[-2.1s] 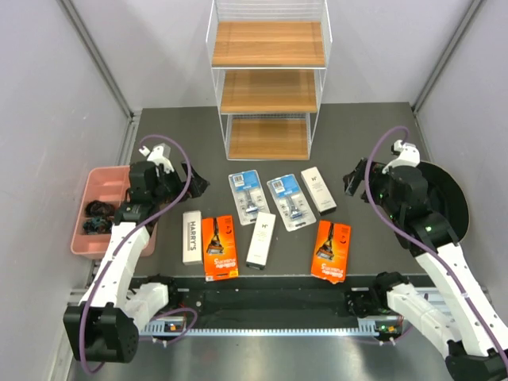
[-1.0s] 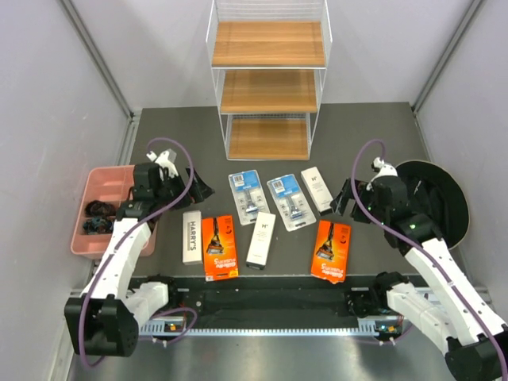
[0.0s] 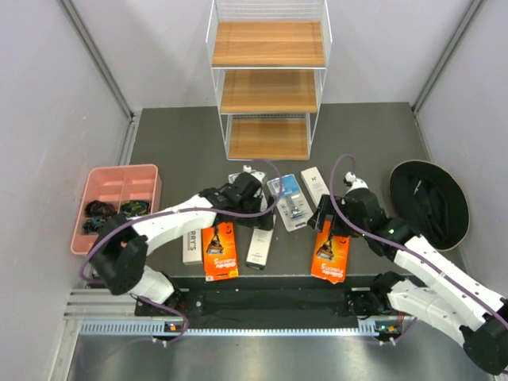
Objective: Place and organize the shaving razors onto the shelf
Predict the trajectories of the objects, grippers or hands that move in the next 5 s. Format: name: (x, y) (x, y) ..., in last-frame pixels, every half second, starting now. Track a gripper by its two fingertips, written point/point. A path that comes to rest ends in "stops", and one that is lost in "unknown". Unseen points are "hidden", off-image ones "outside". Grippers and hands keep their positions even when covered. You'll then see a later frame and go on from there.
white razor box with H logo: (260, 240) (262, 242) (261, 238) (247, 203) (227, 201) (233, 199) (234, 200) (235, 200) (237, 202) (244, 179) (228, 107)
robot's left gripper: (247, 221)/(272, 226) (258, 232)/(275, 238) (258, 229)/(273, 233) (247, 192)/(262, 192) (220, 198)/(232, 190) (226, 194)/(237, 186) (229, 195)/(239, 187) (229, 195)/(240, 186) (220, 197)/(239, 183) (186, 168)/(211, 156) (175, 162)/(203, 151)
robot's right gripper: (309, 222)/(334, 225) (305, 229)/(330, 232) (307, 229)/(331, 233) (294, 218)/(320, 219) (250, 230)/(275, 226) (230, 221)/(252, 220) (236, 218)/(245, 219) (239, 218)/(241, 218) (241, 221)/(243, 221) (252, 204)/(254, 204) (242, 124)/(244, 124)

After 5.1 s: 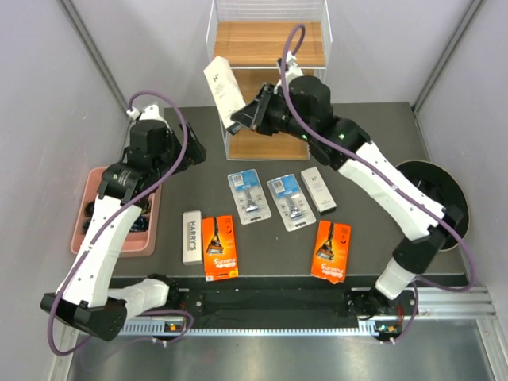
white razor box with H logo: (225, 94) (228, 74) (235, 47) (235, 36) (230, 39) stops
robot's left gripper: (175, 161)/(203, 149) (174, 154)/(203, 144) (176, 154)/(205, 143) (182, 148)/(210, 139) (200, 132)/(221, 131) (224, 96)/(224, 96) (235, 66)/(235, 66) (232, 62)/(232, 62) (231, 63)/(231, 63) (202, 70)/(225, 67) (209, 114)/(234, 112)
robot's right gripper: (235, 117)/(237, 117) (237, 96)/(238, 96) (246, 69)/(248, 70) (240, 62)/(241, 63) (232, 47)/(236, 56) (229, 45)/(233, 58) (227, 50)/(231, 62) (227, 53)/(231, 66) (231, 67)/(238, 81) (246, 84)/(259, 97) (261, 129)/(279, 137)

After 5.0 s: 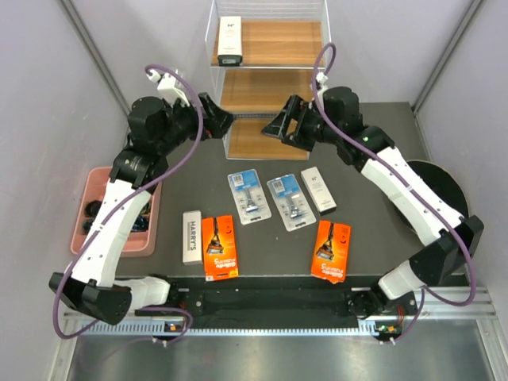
white razor box with H logo: (318, 190) (318, 190) (318, 190) (318, 190) (319, 190) (319, 190) (317, 185) (315, 181) (284, 189) (261, 191) (258, 190)
robot's left gripper: (209, 116)/(234, 115) (215, 166)/(238, 160) (218, 203)/(240, 193) (220, 203)/(242, 193) (221, 206)/(243, 196) (222, 207)/(244, 197) (223, 207)/(245, 197) (228, 202)/(248, 192) (239, 196)/(256, 184) (253, 194)/(263, 185) (256, 190)/(262, 185)
robot's right gripper: (262, 132)/(281, 140) (278, 174)/(301, 180) (305, 192)/(333, 195) (313, 198)/(340, 200) (315, 203)/(340, 206) (316, 204)/(331, 205) (316, 203)/(331, 204) (318, 191)/(333, 191) (282, 206)/(296, 203) (261, 207)/(276, 202) (257, 208)/(277, 202)

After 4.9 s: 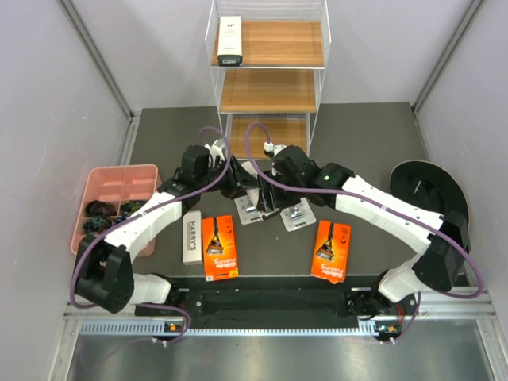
white razor box with H logo: (258, 190) (262, 192) (264, 190) (265, 188) (266, 185) (264, 177) (261, 174) (261, 175) (265, 175) (276, 173) (274, 163)
robot's left gripper: (257, 189)/(262, 184) (257, 191)/(263, 188) (268, 191)/(271, 190) (270, 192)/(272, 191) (269, 182)/(272, 182) (264, 175)/(266, 172) (262, 172)/(263, 169) (261, 172)/(261, 168) (258, 181)/(262, 171) (241, 170)/(255, 162) (195, 169)/(222, 160)
robot's right gripper: (259, 208)/(274, 203) (266, 194)/(289, 189) (280, 215)/(291, 215) (272, 219)/(276, 218) (272, 210)/(280, 210) (277, 209)/(283, 214) (276, 197)/(277, 202) (274, 196)/(274, 197) (276, 195)/(276, 197) (286, 195)/(287, 198) (287, 190)/(289, 192)

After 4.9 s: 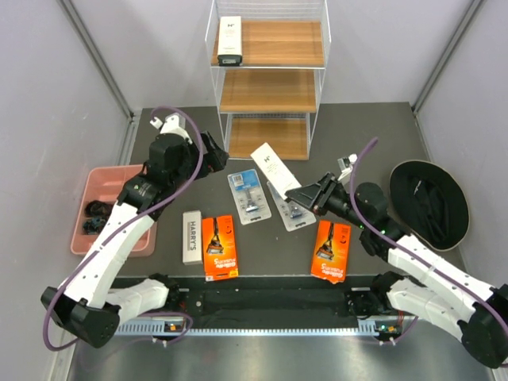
white razor box with H logo: (230, 40) (230, 40) (230, 40) (230, 40) (230, 40) (227, 40) (221, 39) (219, 39) (223, 39) (227, 41) (229, 43)
white razor box with H logo: (276, 172) (267, 136) (268, 84) (269, 48) (268, 40) (265, 41) (257, 41) (265, 41) (294, 37) (304, 36) (296, 40)
robot's left gripper: (201, 164)/(226, 155) (194, 177)/(222, 168) (196, 179)/(222, 171) (198, 182)/(225, 175) (199, 181)/(226, 173) (200, 180)/(226, 172) (195, 177)/(222, 169) (195, 178)/(222, 170) (195, 179)/(222, 172) stops
robot's right gripper: (287, 192)/(289, 195) (282, 167)/(284, 169) (274, 113)/(276, 115) (278, 66)/(281, 71) (273, 63)/(275, 69) (267, 55)/(269, 62) (254, 55)/(257, 63) (265, 62)/(267, 69) (298, 55)/(300, 62) (310, 53)/(311, 60) (292, 64)/(295, 71)

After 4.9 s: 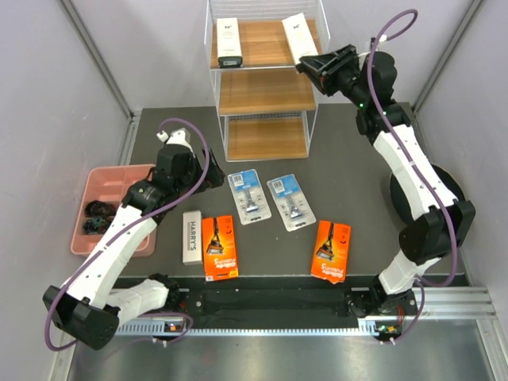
white razor box with H logo: (301, 41) (275, 34) (259, 36) (253, 41) (249, 44) stops
robot's left gripper: (196, 182)/(223, 174) (196, 183)/(223, 175) (196, 183)/(222, 175) (195, 183)/(222, 175) (200, 147)/(226, 143) (236, 116)/(245, 116) (234, 125)/(255, 125) (221, 167)/(245, 165) (198, 194)/(225, 189) (172, 219)/(198, 208) (180, 231)/(204, 221)
robot's right gripper: (300, 61)/(302, 68) (275, 63)/(279, 69) (256, 60)/(260, 67) (247, 59)/(250, 66) (236, 61)/(246, 81) (242, 73)/(255, 94) (265, 85)/(277, 102) (283, 166)/(300, 177) (290, 182)/(309, 192) (288, 193)/(307, 203) (287, 195)/(305, 205)

